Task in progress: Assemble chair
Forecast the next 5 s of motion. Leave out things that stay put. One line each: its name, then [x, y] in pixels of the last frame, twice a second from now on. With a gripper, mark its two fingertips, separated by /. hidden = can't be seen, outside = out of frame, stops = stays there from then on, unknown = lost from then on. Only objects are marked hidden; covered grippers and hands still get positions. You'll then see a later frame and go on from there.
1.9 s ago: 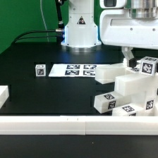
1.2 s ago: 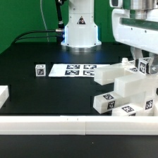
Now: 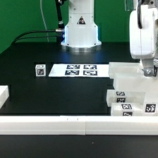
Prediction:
white tagged cube nut: [151, 68] [151, 68] [152, 69] [150, 69] [144, 69] [145, 69] [150, 70] [153, 69] stops
white chair assembly: [137, 90] [137, 90] [137, 90] [136, 90] [133, 89] [134, 90] [136, 90] stops
gripper: [154, 69]/[152, 73] [142, 65]/[154, 73] [138, 64]/outside [145, 66]/outside [144, 67]/[154, 71] [149, 68]/[151, 72] outside/[156, 72] outside [152, 67]/[157, 74] [141, 67]/outside [141, 71]/outside

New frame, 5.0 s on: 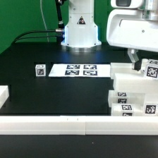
gripper: [141, 71]/outside [149, 72]/outside [152, 72]/outside [156, 72]/outside [155, 73]/[156, 77] [148, 67]/[153, 75] [122, 53]/[127, 58] [116, 54]/[123, 59] [91, 54]/[106, 57] [70, 56]/[93, 57] [56, 57]/[82, 57]

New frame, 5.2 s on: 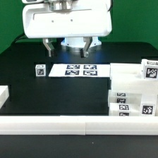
white tagged cube nut: [40, 70] [40, 70] [40, 70] [40, 70] [40, 70] [40, 70] [40, 70] [40, 70] [40, 70] [50, 61] [61, 53]
gripper: [56, 57]/[81, 57] [36, 57]/[62, 57] [30, 59]/[54, 59] [29, 60]/[51, 60] [21, 60]/[43, 60] [23, 62]/[44, 61] [25, 65]/[46, 65] [27, 68]/[48, 69] [33, 69]/[45, 70] [47, 60]/[56, 60] [50, 56]/[60, 55]

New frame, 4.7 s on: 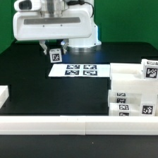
white tagged cube nut: [56, 56] [65, 51] [84, 46] [114, 42] [138, 41] [144, 45] [145, 51] [147, 53] [145, 55] [145, 56] [144, 57]
gripper: [50, 55]/[60, 55] [49, 56]/[59, 56] [91, 38]/[103, 38] [92, 41]/[104, 41] [136, 38]/[150, 39] [140, 43]/[154, 44] [138, 50]/[151, 51] [142, 51]/[155, 52] [139, 53]/[153, 54] [138, 55]/[151, 57] [138, 55]/[152, 57]

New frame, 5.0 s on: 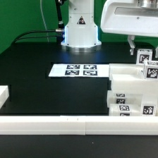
white tagged cube nut: [144, 57] [143, 57] [141, 58] [140, 58] [142, 58] [143, 58] [143, 58] [143, 58] [140, 58] [140, 59] [144, 60]
gripper: [138, 55]/[152, 57] [139, 55]/[152, 57] [141, 55]/[152, 58] [142, 56]/[148, 59] [146, 56]/[147, 59] [141, 54]/[150, 61] [135, 54]/outside [127, 57]/[157, 59] [135, 58]/[149, 59] [137, 58]/[146, 60] [143, 59]/[146, 61]

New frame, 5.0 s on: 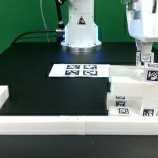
white tagged cube nut: [152, 73] [152, 73] [152, 73] [152, 73] [152, 72] [151, 73] [149, 73] [147, 73] stops
white tagged cube nut: [144, 60] [145, 60] [145, 60] [145, 60] [142, 60] [140, 61] [141, 61] [141, 60] [141, 60] [141, 61] [139, 61]
white chair assembly: [136, 93] [136, 93] [136, 93] [136, 93] [135, 93] [134, 94] [133, 93] stops
gripper: [143, 59]/[146, 61] [141, 59]/[149, 62] [136, 58]/outside [127, 61]/[157, 63] [136, 62]/[149, 63] [136, 62]/[144, 65] [140, 63]/[143, 66] [134, 61]/[149, 67] [128, 62]/[154, 66] [125, 64]/[152, 65] [133, 64]/[145, 65]

